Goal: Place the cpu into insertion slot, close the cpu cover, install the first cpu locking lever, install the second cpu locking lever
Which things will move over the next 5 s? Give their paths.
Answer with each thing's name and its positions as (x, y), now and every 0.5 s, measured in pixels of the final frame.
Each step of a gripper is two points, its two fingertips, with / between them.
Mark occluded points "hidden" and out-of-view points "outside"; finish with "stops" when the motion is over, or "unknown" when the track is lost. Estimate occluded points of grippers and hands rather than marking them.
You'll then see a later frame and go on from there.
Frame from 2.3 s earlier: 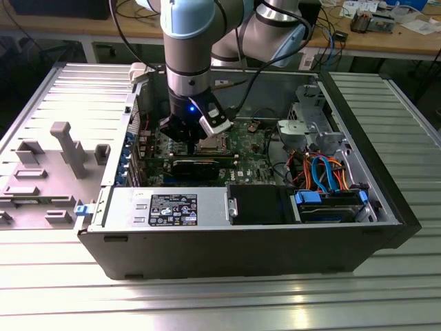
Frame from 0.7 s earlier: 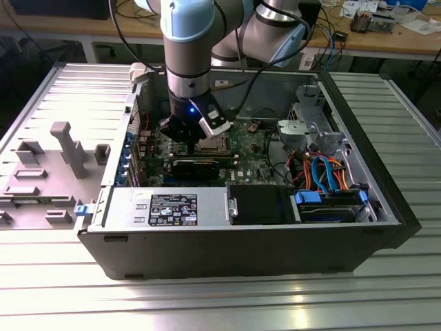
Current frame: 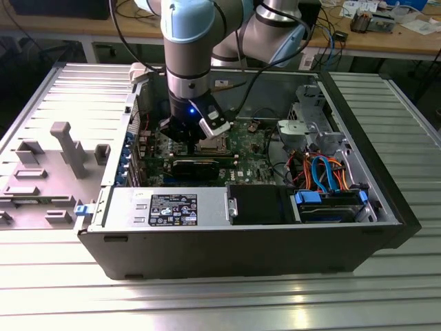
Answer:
gripper: (192, 150)/(192, 150) (192, 148)/(191, 148) (192, 148)/(191, 148) (192, 148)/(191, 148) (192, 148)/(191, 148) (192, 148)/(192, 148) (192, 146)/(191, 146) (192, 140)/(192, 140) (192, 136)/(192, 136) (197, 135)/(197, 135) (200, 133)/(200, 133)

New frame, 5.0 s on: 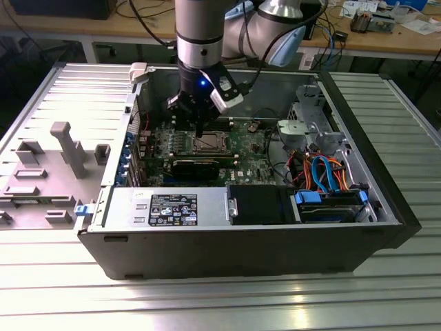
gripper: (200, 133)/(200, 133) (201, 132)/(201, 132) (201, 135)/(201, 135) (202, 136)/(201, 136) (202, 139)/(202, 139) (202, 142)/(201, 142) (199, 143)/(199, 143) (196, 146)/(195, 146) stops

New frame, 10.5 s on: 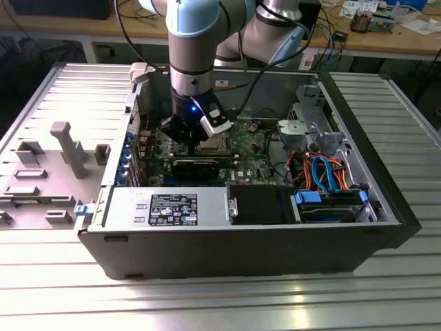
gripper: (192, 152)/(192, 152) (192, 151)/(192, 151) (192, 149)/(192, 150) (192, 150)/(192, 150) (192, 149)/(192, 149) (192, 149)/(192, 149) (192, 149)/(192, 149) (192, 150)/(192, 150) (192, 148)/(192, 148) (192, 143)/(192, 143) (192, 133)/(192, 133)

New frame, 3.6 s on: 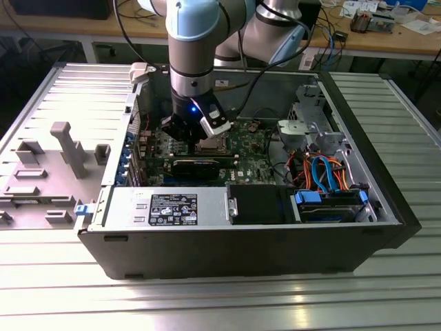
gripper: (192, 150)/(192, 150) (192, 146)/(192, 146) (192, 142)/(192, 142) (192, 132)/(192, 132) (198, 131)/(197, 131) (199, 134)/(199, 134) (201, 134)/(201, 134) (202, 137)/(201, 137) (200, 140)/(200, 140) (198, 141)/(198, 141) (197, 143)/(197, 143)

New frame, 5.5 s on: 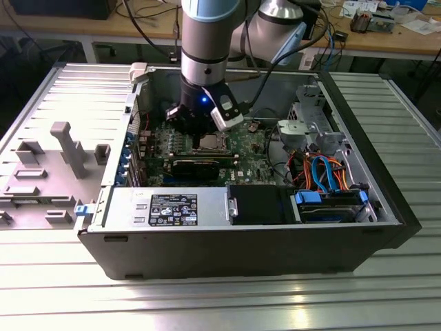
gripper: (197, 144)/(196, 144) (195, 145)/(194, 146) (193, 148)/(193, 148) stops

